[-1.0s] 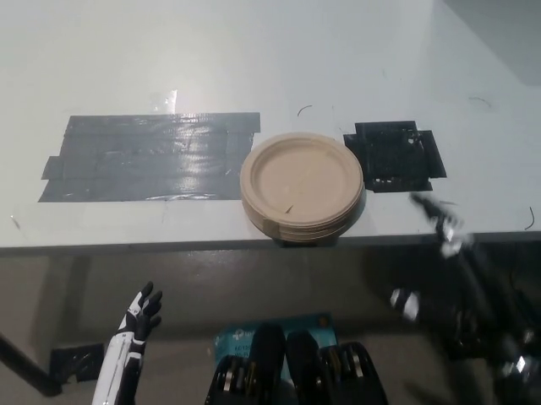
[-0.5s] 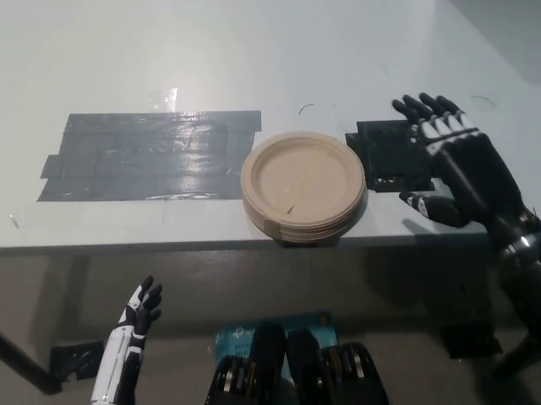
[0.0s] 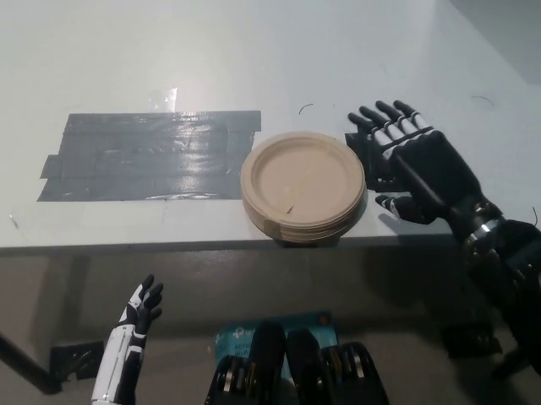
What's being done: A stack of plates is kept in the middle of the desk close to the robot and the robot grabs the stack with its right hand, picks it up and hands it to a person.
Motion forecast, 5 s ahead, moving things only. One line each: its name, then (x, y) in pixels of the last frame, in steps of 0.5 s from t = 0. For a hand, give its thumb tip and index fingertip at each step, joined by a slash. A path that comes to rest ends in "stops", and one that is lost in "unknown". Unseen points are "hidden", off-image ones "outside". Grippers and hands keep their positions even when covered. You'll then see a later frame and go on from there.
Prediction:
stack of beige paper plates: (303, 187) (303, 187) (303, 187) (303, 187) (296, 187) (271, 172) (275, 155) (281, 114) (281, 79) (294, 97) (290, 49)
left robot hand: (161, 311)/(161, 284) (161, 306)/(162, 280) (161, 300)/(163, 275) (162, 294)/(164, 268) (165, 289)/(167, 262) (167, 279)/(168, 255) (168, 273)/(169, 249) (168, 273)/(170, 249) (168, 273)/(170, 249) (170, 288)/(172, 262) (171, 288)/(173, 263)
right robot hand: (376, 199)/(348, 116) (366, 214)/(330, 136) (363, 219)/(325, 144) (356, 218)/(317, 155) (348, 217)/(309, 155) (325, 202)/(295, 164) (324, 188)/(303, 153) (324, 161)/(314, 122) (324, 134)/(315, 89) (330, 141)/(321, 104) (322, 102)/(313, 56)
human hand: outside outside outside outside outside outside outside outside outside (298, 35)/(267, 56) (287, 24)/(265, 25)

